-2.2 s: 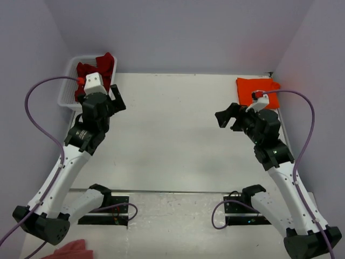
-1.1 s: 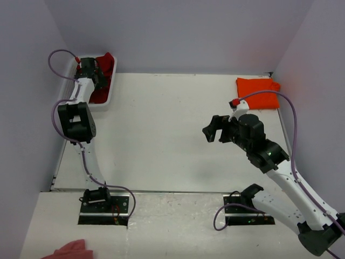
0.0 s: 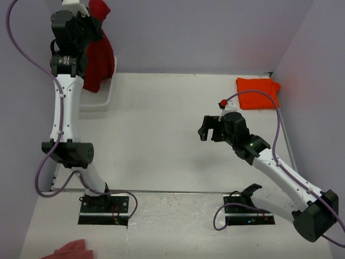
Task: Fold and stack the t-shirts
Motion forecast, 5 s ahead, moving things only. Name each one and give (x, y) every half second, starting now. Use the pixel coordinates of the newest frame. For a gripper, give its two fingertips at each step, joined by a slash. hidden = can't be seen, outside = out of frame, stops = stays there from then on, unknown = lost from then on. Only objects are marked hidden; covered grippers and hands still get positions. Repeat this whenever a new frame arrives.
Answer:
dark red t-shirt: (98, 53) (130, 116) (151, 140) (152, 135) (153, 131) (153, 131) (153, 131) (153, 132) (150, 130) (153, 128) (158, 127)
robot's left gripper: (100, 21)/(100, 21) (85, 24)/(85, 24) (154, 62)/(154, 62) (135, 77)/(147, 74) (131, 120)/(136, 119) (128, 128)/(134, 127) (126, 127)/(133, 126) (130, 132)/(141, 132) (148, 148)/(158, 149) (148, 156)/(156, 157) (145, 162)/(153, 163)
robot's right gripper: (199, 131)/(216, 129) (201, 129)/(219, 129) (198, 132)/(217, 130) (189, 141)/(206, 138) (158, 162)/(170, 157) (156, 173)/(167, 168) (154, 173)/(161, 170) (166, 169)/(166, 169) (174, 135)/(174, 135) (188, 131)/(188, 131) (192, 134)/(192, 134)

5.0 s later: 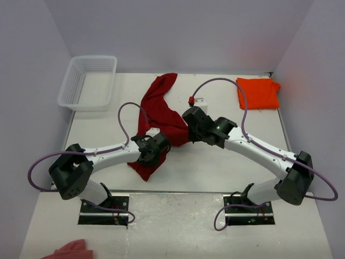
dark red t-shirt: (158, 127) (164, 125) (180, 121) (187, 126) (194, 120) (187, 117) (182, 124) (193, 122) (178, 96) (177, 100) (177, 107)
robot's left gripper: (145, 161)/(153, 162) (153, 164)/(153, 164) (135, 120)/(135, 120) (110, 110)/(110, 110) (90, 89)/(90, 89) (47, 71)/(47, 71) (37, 65)/(37, 65) (117, 65)/(117, 65) (107, 54)/(107, 54) (117, 69)/(123, 68) (112, 82)/(121, 80)
robot's right gripper: (192, 134)/(192, 134) (196, 134)/(196, 134) (230, 90)/(230, 90) (274, 61)/(274, 61) (299, 67)/(299, 67) (341, 75)/(341, 75) (334, 62)/(334, 62) (248, 30)/(248, 30) (237, 39)/(237, 39) (219, 55)/(220, 55) (208, 93)/(224, 93)

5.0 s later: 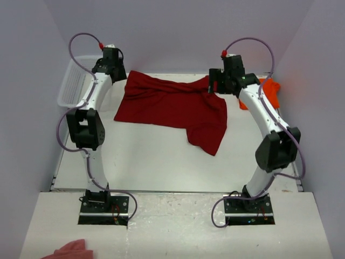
robot's left gripper: (111, 80)/(122, 78) (116, 123)/(123, 121) (114, 122)/(122, 120) (115, 118)/(122, 117) (115, 119)/(122, 118) (120, 119)/(120, 119) (133, 123)/(133, 123) (131, 122)/(131, 122) (131, 127)/(131, 127) (132, 127)/(132, 127) (135, 139)/(135, 139)
robot's right gripper: (210, 90)/(227, 90) (202, 128)/(215, 129) (201, 125)/(215, 126) (200, 128)/(213, 129) (200, 130)/(213, 130) (202, 130)/(215, 130) (208, 141)/(220, 144) (209, 150)/(219, 154) (210, 153)/(217, 156) (213, 153)/(213, 153) (219, 147)/(219, 147)

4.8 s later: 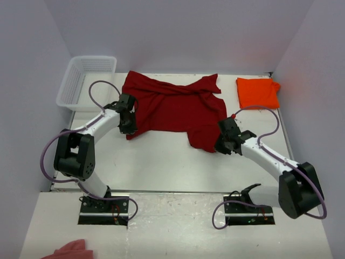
dark red t-shirt: (177, 110) (176, 111) (176, 112) (177, 113) (178, 114) (178, 115) (178, 116) (178, 116) (176, 113) (185, 111) (190, 111)
robot's left gripper: (133, 134)/(133, 134) (128, 143)/(137, 142) (125, 145)/(138, 143) (126, 148)/(138, 147) (123, 147)/(135, 146) (119, 146)/(130, 144) (122, 148)/(130, 146) (126, 146)/(126, 146) (122, 138)/(122, 138) (119, 110)/(119, 110) (98, 67)/(98, 67)
robot's right gripper: (216, 149)/(216, 149) (223, 145)/(223, 145) (224, 144)/(224, 144) (226, 143)/(226, 143) (227, 144)/(227, 144) (227, 144)/(227, 144) (228, 144)/(228, 144) (228, 144)/(228, 144) (231, 139)/(231, 139) (241, 104)/(241, 104) (266, 67)/(266, 67)

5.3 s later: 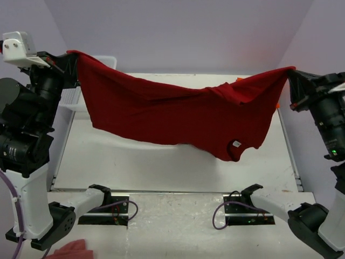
dark red t-shirt: (184, 112) (193, 109) (201, 105) (198, 125) (190, 145) (189, 151) (187, 124) (183, 98) (187, 84) (192, 99) (191, 88)
robot's left gripper: (76, 52)/(76, 52) (79, 47)/(79, 47) (65, 42)/(65, 42) (62, 44)/(62, 44) (34, 54)/(34, 54) (91, 41)/(91, 41) (125, 64)/(125, 64) (128, 75)/(128, 75) (103, 43)/(103, 43) (82, 20)/(82, 20) (114, 16)/(114, 16)
robot's right gripper: (291, 67)/(291, 67) (320, 45)/(320, 45) outside outside outside (321, 58)/(321, 58) (229, 32)/(229, 32) (222, 47)/(222, 47) (257, 30)/(257, 30) (335, 34)/(335, 34) outside

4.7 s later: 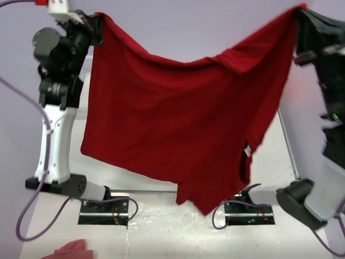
dark red t-shirt: (185, 111) (194, 74) (207, 50) (202, 88) (182, 83) (185, 44) (181, 89) (184, 109) (185, 114) (185, 116) (185, 119)
robot's left gripper: (101, 14)/(101, 14) (106, 13)/(106, 13) (94, 20)/(94, 20) (82, 9)/(82, 9) (110, 15)/(110, 15) (92, 3)/(92, 3) (124, 97)/(124, 97) (126, 114)/(126, 114) (123, 129)/(123, 129) (120, 142)/(120, 142) (120, 150)/(120, 150)
robot's right gripper: (297, 5)/(297, 5) (242, 4)/(242, 4) (277, 4)/(277, 4) (316, 20)/(316, 20) outside outside (212, 106)/(212, 106) (228, 126)/(228, 126) (232, 142)/(232, 142) (239, 150)/(239, 150) (239, 149)/(239, 149)

